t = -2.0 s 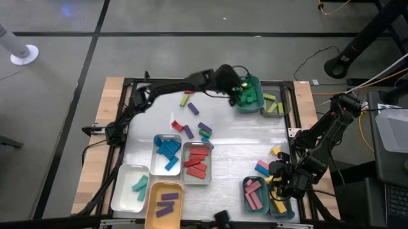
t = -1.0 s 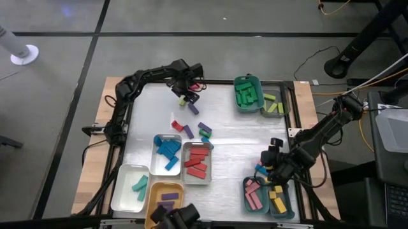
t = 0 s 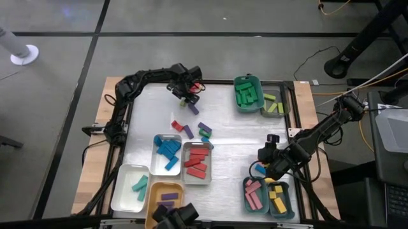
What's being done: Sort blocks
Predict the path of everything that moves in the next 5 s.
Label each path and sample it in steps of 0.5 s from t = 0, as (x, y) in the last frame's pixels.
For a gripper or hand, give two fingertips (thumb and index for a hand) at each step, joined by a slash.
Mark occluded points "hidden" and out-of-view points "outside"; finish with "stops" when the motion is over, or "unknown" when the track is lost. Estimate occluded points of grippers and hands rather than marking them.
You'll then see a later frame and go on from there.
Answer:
lime green block: (184, 100) (185, 100) (186, 100) (187, 100) (190, 98) (200, 102) (215, 119) (226, 139) (230, 146) stops
robot's left gripper: (181, 99)/(187, 103) (182, 100)/(188, 104) (183, 99)/(186, 101) (186, 98)/(189, 101) (189, 97)/(191, 98) (201, 98)/(202, 100) (221, 121)/(221, 122) (228, 139)/(227, 141) (232, 145)/(231, 148) (233, 148)/(231, 151) (233, 148)/(230, 152)
robot's right gripper: (261, 160)/(261, 151) (261, 160)/(261, 151) (261, 160)/(261, 151) (262, 162)/(262, 152) (260, 160)/(261, 150) (254, 148)/(256, 139) (248, 140)/(250, 132) (236, 144)/(235, 135) (233, 152)/(231, 143) (232, 151)/(231, 146) (232, 149)/(231, 146)

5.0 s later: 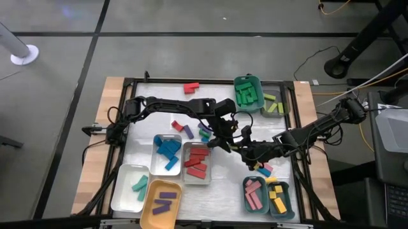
lime green block: (231, 146) (244, 123) (268, 98) (270, 97) (269, 101) (268, 104) stops
purple block: hidden (196, 107) (196, 107) (196, 107) (196, 107) (196, 107) (196, 109) (195, 109) (199, 106) (206, 105) (202, 124)
robot's left gripper: (233, 148)/(230, 152) (221, 119)/(219, 124) (209, 102)/(209, 107) (207, 99)/(207, 105) (200, 103)/(200, 109) (199, 104)/(197, 110) (199, 106)/(198, 113) (198, 107)/(198, 110) (204, 102)/(203, 105) (215, 101)/(215, 104) (214, 122)/(213, 123)
robot's right gripper: (232, 149)/(231, 146) (243, 126)/(243, 123) (273, 97)/(275, 94) (276, 90)/(278, 88) (274, 95)/(276, 92) (274, 96)/(278, 90) (273, 97)/(278, 90) (273, 97)/(278, 90) (273, 97)/(278, 90) (274, 94)/(278, 87) (276, 90)/(281, 83)

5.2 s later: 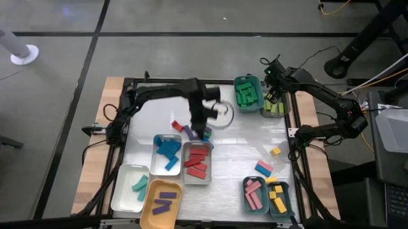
purple block: (200, 134) (184, 171) (170, 206) (171, 206) (170, 204) (168, 202) (172, 190) stops
orange tray with purple blocks: (162, 205) (162, 205) (162, 205) (162, 205) (161, 205) (161, 204) (168, 197) stops
robot's left gripper: (202, 138)/(202, 139) (174, 186)/(173, 190) (174, 200)/(173, 205) (176, 193)/(176, 201) (176, 187)/(174, 196) (176, 184)/(173, 193) (172, 172)/(170, 181) (186, 127)/(186, 136) (186, 80)/(190, 87) (187, 86)/(189, 92) (187, 86)/(190, 91)
robot's right gripper: (276, 90)/(281, 84) (271, 94)/(276, 88) (262, 105)/(267, 100) (262, 106)/(266, 101) (261, 105)/(265, 100) (261, 105)/(265, 100) (261, 105)/(265, 100) (255, 106)/(258, 101) (255, 113)/(256, 106) (246, 127)/(245, 120) (244, 136)/(243, 128)

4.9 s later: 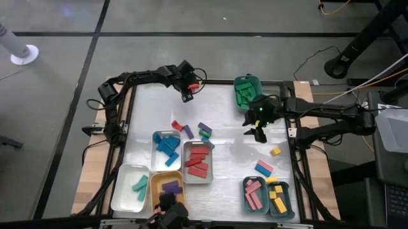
purple block: (173, 190) (173, 189) (173, 188) (171, 189) (170, 190) (170, 190) (172, 196) stops
human hand: (164, 214)/(158, 208) (163, 213)/(158, 207) (163, 212)/(158, 206) outside outside outside outside (168, 225)/(162, 219) (167, 225)/(161, 219) (166, 224)/(160, 217) (163, 221)/(158, 214)
robot's left gripper: (188, 86)/(190, 92) (187, 87)/(189, 93) (187, 89)/(189, 95) (187, 91)/(189, 95) (187, 92)/(188, 96) (185, 97)/(187, 100) (187, 103)/(188, 106) (188, 103)/(189, 107) (188, 97)/(189, 100) (184, 92)/(186, 97) (184, 90)/(184, 97)

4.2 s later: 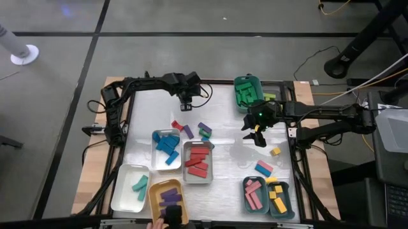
human hand: (167, 225)/(161, 219) (165, 223)/(159, 216) (162, 220)/(157, 213) (160, 218)/(156, 211) (160, 219)/(156, 212) (158, 220)/(155, 214) outside outside outside outside outside
robot's left gripper: (189, 94)/(189, 98) (185, 91)/(186, 97) (184, 91)/(184, 98) (182, 95)/(183, 101) (182, 95)/(182, 101) (182, 95)/(183, 102) (170, 110)/(174, 115) (172, 120)/(176, 125) (173, 118)/(177, 123) (169, 121)/(173, 126) (173, 122)/(174, 122)

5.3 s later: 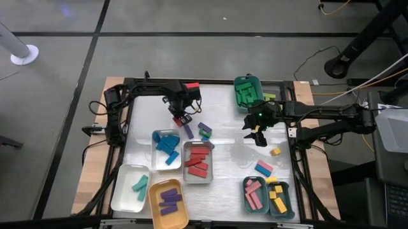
red block: (178, 122) (196, 123) (206, 137) (207, 156) stops
orange tray with purple blocks: (168, 204) (168, 204) (168, 204) (168, 204) (168, 204) (168, 204) (168, 204) (168, 204) (168, 204) (167, 206) (165, 212)
robot's left gripper: (176, 117)/(177, 117) (197, 103)/(197, 104) (204, 139)/(204, 140) (204, 139)/(204, 144) (202, 118)/(203, 123) (189, 89)/(191, 93) (187, 87)/(189, 93) (186, 93)/(186, 100) (182, 94)/(183, 100) (182, 95)/(183, 101) (182, 99)/(183, 105)

